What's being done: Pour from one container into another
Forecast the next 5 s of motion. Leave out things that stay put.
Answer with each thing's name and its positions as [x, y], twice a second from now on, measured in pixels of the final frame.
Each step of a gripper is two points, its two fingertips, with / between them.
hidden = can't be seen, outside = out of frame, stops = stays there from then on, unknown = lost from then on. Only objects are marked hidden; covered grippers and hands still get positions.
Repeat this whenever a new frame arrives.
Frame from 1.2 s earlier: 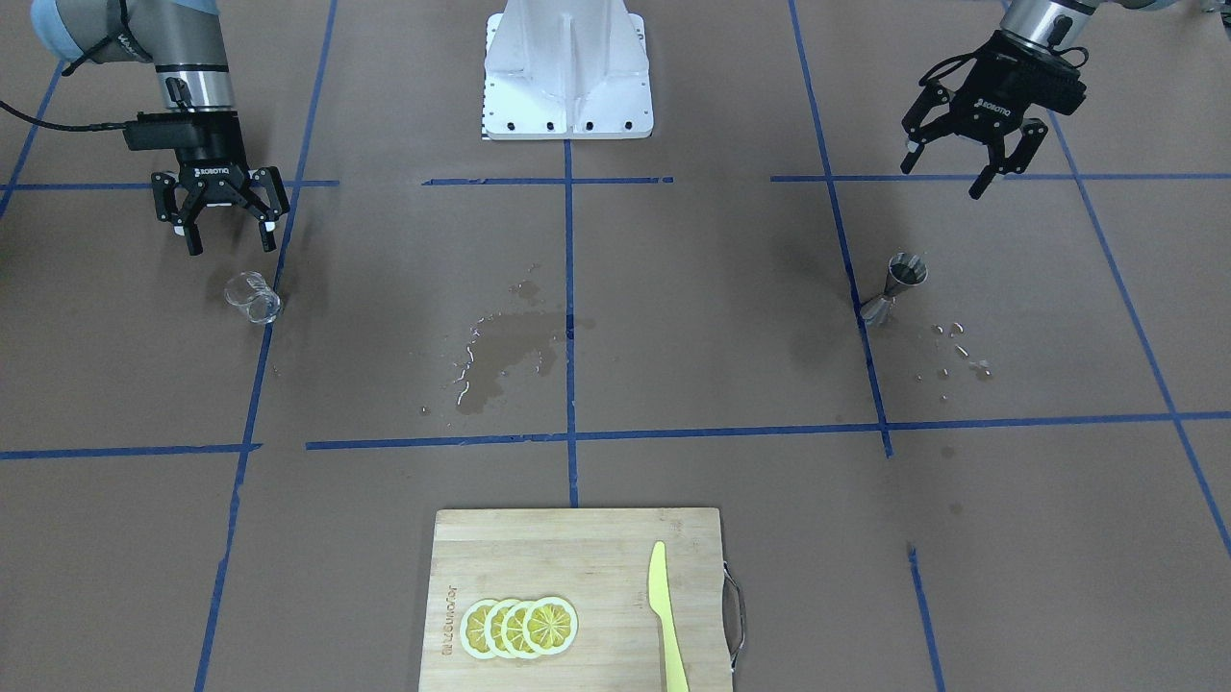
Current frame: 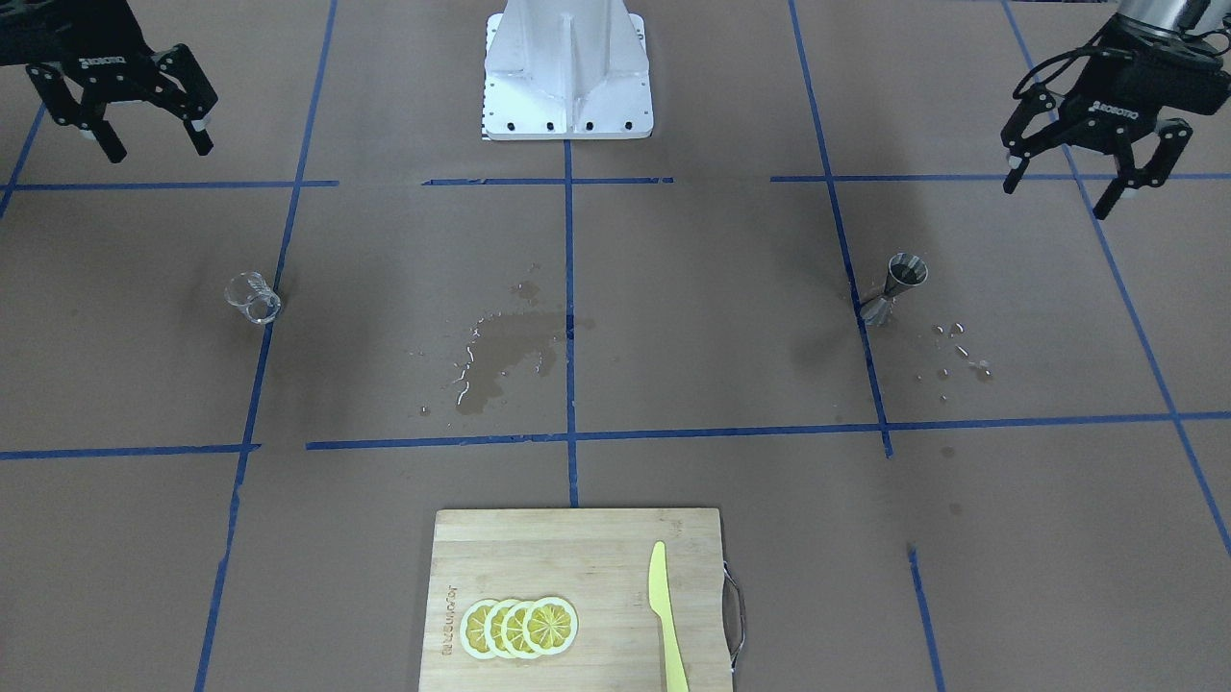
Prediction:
robot's left gripper: [1094, 217]/[1011, 193] [1196, 297]/[1104, 272] outside outside outside outside outside stops
robot's right gripper: [204, 153]/[123, 160] [68, 213]/outside outside outside outside outside outside outside outside stops

